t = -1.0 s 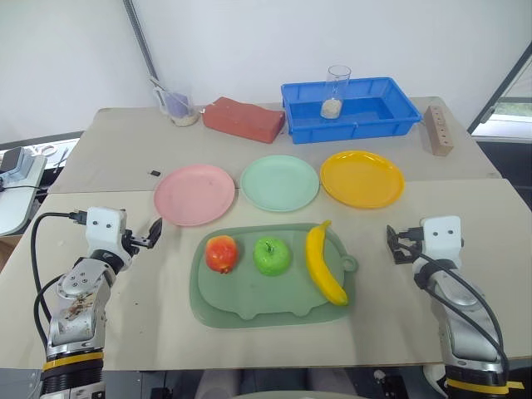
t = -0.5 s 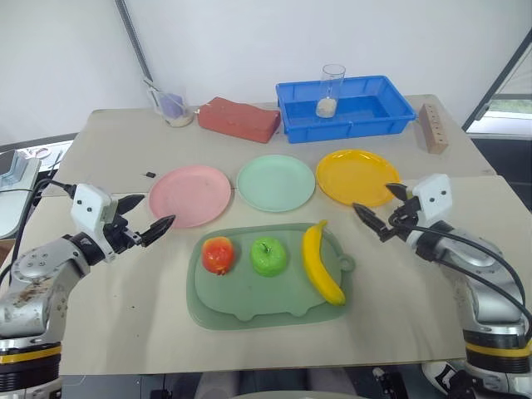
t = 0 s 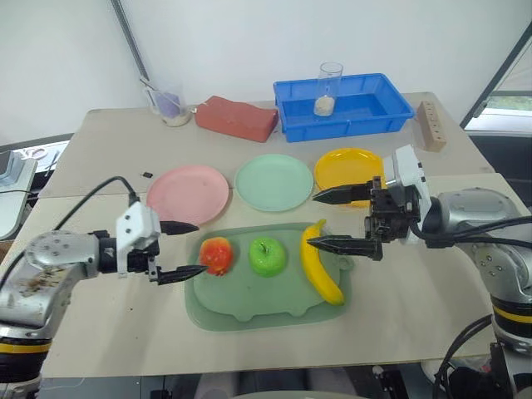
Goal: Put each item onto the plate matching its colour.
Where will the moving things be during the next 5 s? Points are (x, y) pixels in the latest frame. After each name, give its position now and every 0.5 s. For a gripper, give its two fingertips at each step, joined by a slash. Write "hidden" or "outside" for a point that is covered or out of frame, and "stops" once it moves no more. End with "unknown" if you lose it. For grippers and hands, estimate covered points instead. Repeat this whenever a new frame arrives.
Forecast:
red pomegranate: (219, 254) (219, 250) (225, 249) (218, 220) (181, 186) (179, 189) (189, 193) stops
green apple: (271, 257) (271, 257) (271, 257) (271, 257) (271, 257) (271, 257) (271, 257) (271, 257) (274, 259) (274, 227) (276, 196)
left gripper: (208, 268)/(199, 229) (220, 266)/(211, 230) (228, 260)/(220, 234) (220, 229)/(209, 208) (191, 189)/(170, 176) (196, 193)/(167, 175) (238, 224)/(226, 186) (263, 273)/(263, 235) (274, 276)/(274, 239) (274, 240)/(269, 209) (284, 205)/(268, 182)
right gripper: (307, 241)/(313, 198) (301, 248)/(304, 202) (299, 247)/(303, 201) (293, 236)/(300, 190) (273, 175)/(296, 139) (278, 180)/(301, 147) (313, 215)/(332, 181) (321, 247)/(333, 206) (322, 248)/(336, 207) (321, 244)/(336, 204) (319, 207)/(343, 174)

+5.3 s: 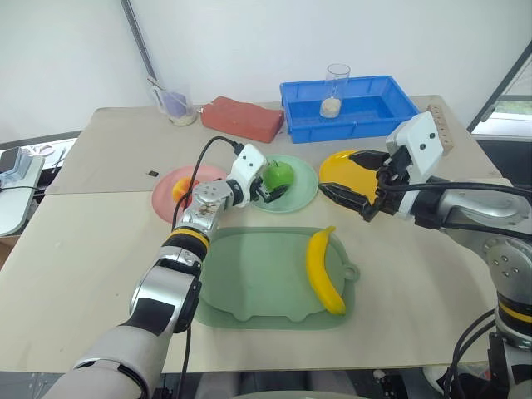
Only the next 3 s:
green apple: (278, 177) (280, 166) (283, 164) (288, 167) (289, 168) (288, 167) (284, 168)
yellow banana: (319, 268) (319, 268) (319, 268) (317, 269) (327, 237) (359, 187) (360, 176)
left gripper: (290, 185)/(267, 166) (260, 233)/(257, 194) (249, 278)/(261, 231) (250, 289)/(264, 239) (264, 269)/(272, 221) (305, 218)/(293, 180) (314, 209)/(298, 173)
right gripper: (318, 185)/(347, 156) (316, 237)/(339, 212) (309, 267)/(333, 247) (304, 276)/(324, 261) (323, 250)/(340, 235) (352, 196)/(368, 177) (348, 180)/(370, 152)

